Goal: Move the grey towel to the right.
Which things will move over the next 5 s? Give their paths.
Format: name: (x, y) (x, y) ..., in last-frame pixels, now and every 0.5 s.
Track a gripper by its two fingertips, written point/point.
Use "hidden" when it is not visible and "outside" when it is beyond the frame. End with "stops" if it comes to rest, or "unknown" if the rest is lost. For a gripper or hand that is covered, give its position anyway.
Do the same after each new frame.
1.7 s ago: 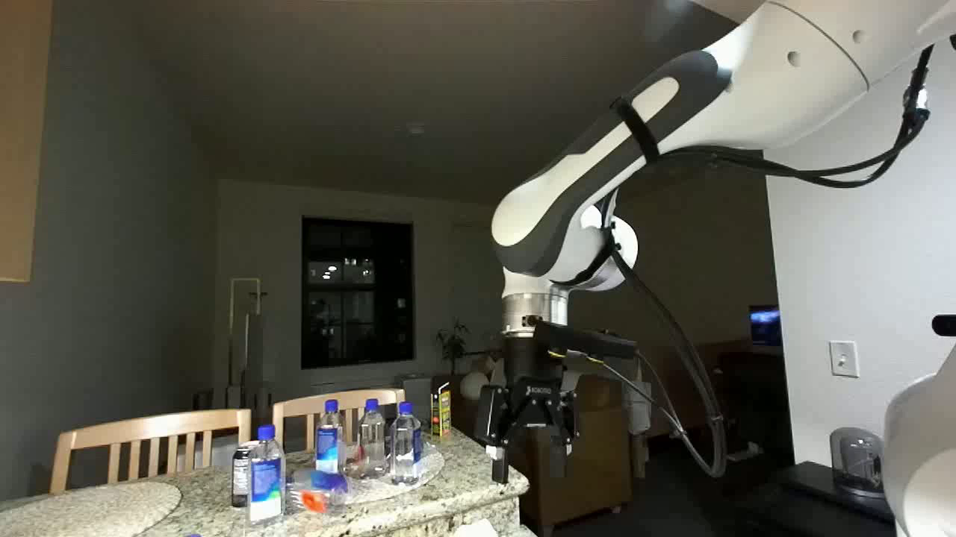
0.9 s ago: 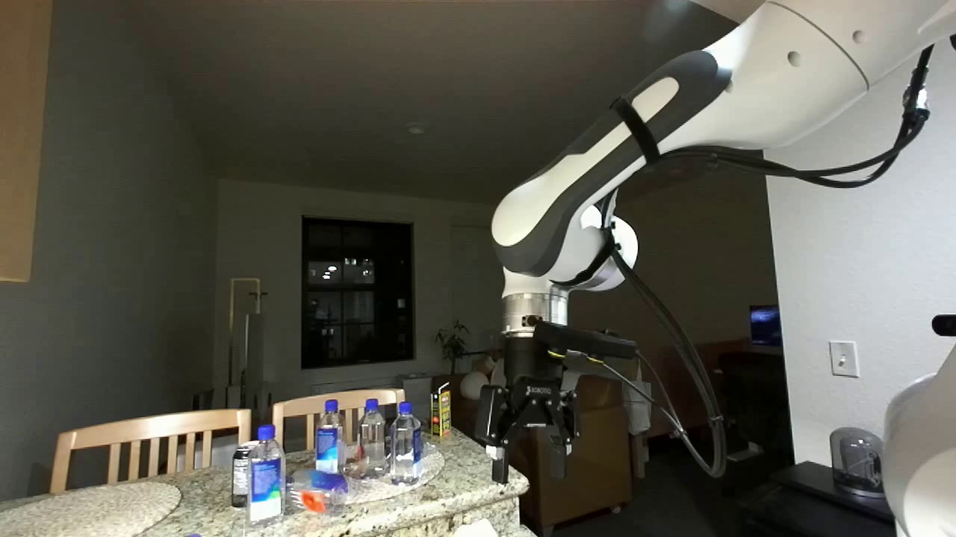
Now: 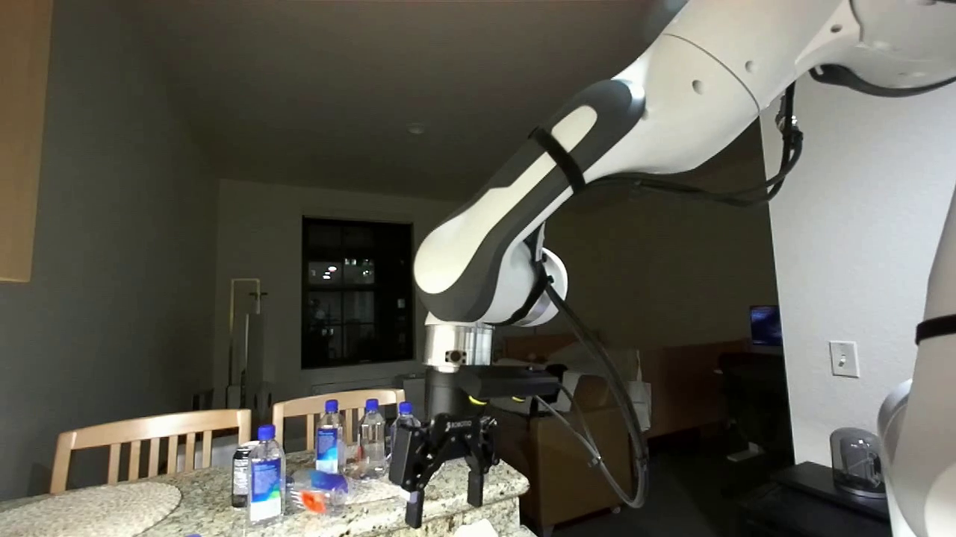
gripper: (473, 505)/(417, 524) outside outside outside outside outside outside outside outside outside outside

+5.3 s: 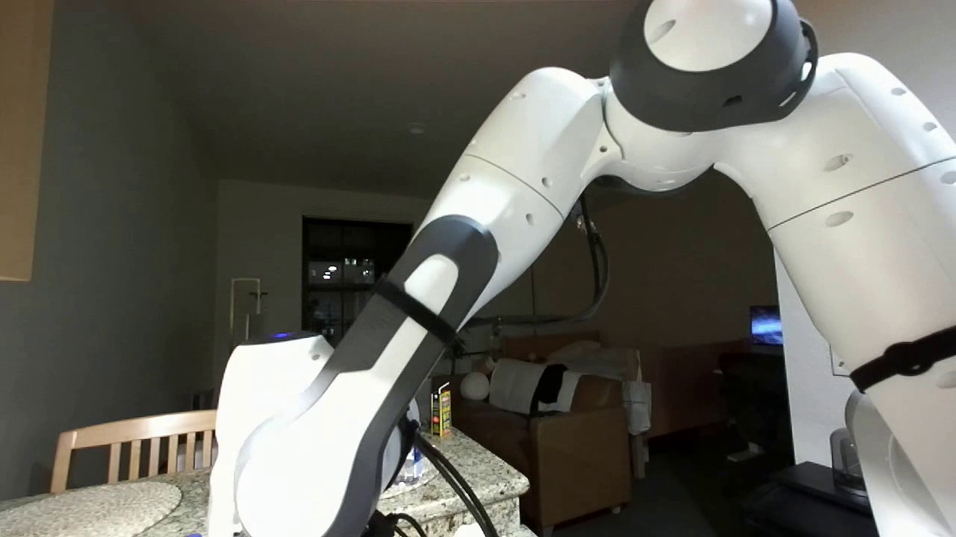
grey towel: hidden hidden hidden hidden hidden hidden hidden hidden (294, 502) (337, 488) (380, 474)
gripper: outside outside outside outside outside outside outside (245, 517)/(234, 521) (307, 468)/(299, 471) (361, 455)/(353, 457) (391, 424)/(385, 425)

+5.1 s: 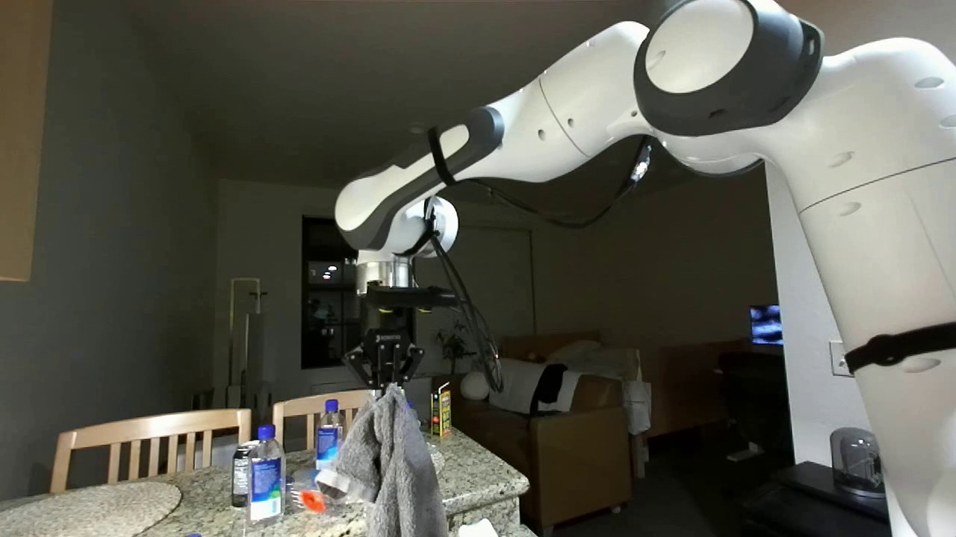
grey towel: (391, 470) (381, 441) (415, 437) (469, 446) (476, 470) (467, 476) (457, 481) (457, 494) (468, 512) (476, 521) (478, 523)
gripper: (390, 412)/(384, 413) (374, 349)/(367, 350) (399, 309)/(391, 309) (454, 361)/(447, 362) (476, 416)/(469, 417) (456, 418)/(450, 419) (439, 416)/(434, 417) (439, 445)/(434, 446) (463, 502)/(459, 504) (467, 526)/(463, 528) (469, 530)/(460, 534)

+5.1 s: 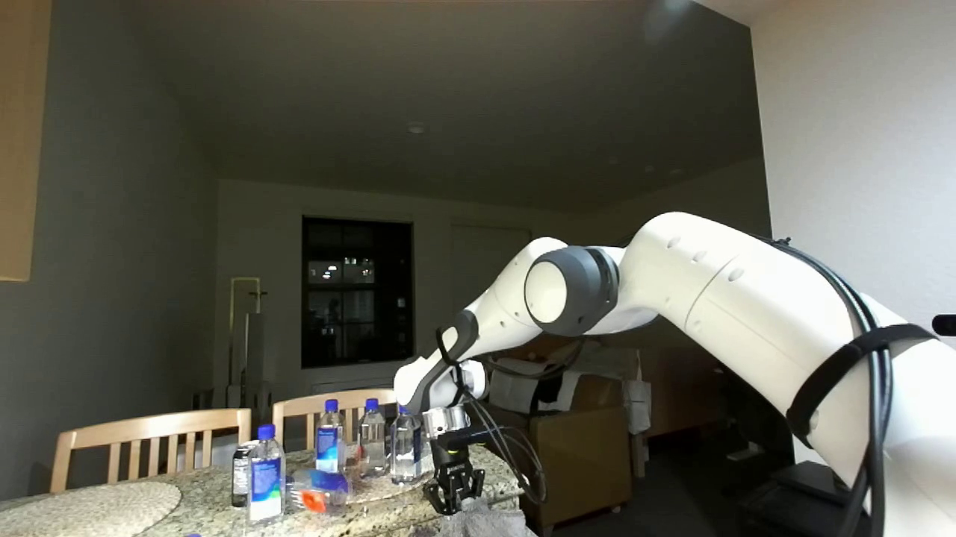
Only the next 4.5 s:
gripper: (471, 529)/(459, 534) (480, 509)/(451, 521) (485, 474)/(450, 486) (489, 438)/(453, 448) (486, 403)/(450, 412) (469, 406)/(429, 415) (484, 404)/(443, 414) (496, 406)/(456, 416) (496, 406)/(456, 416) unknown

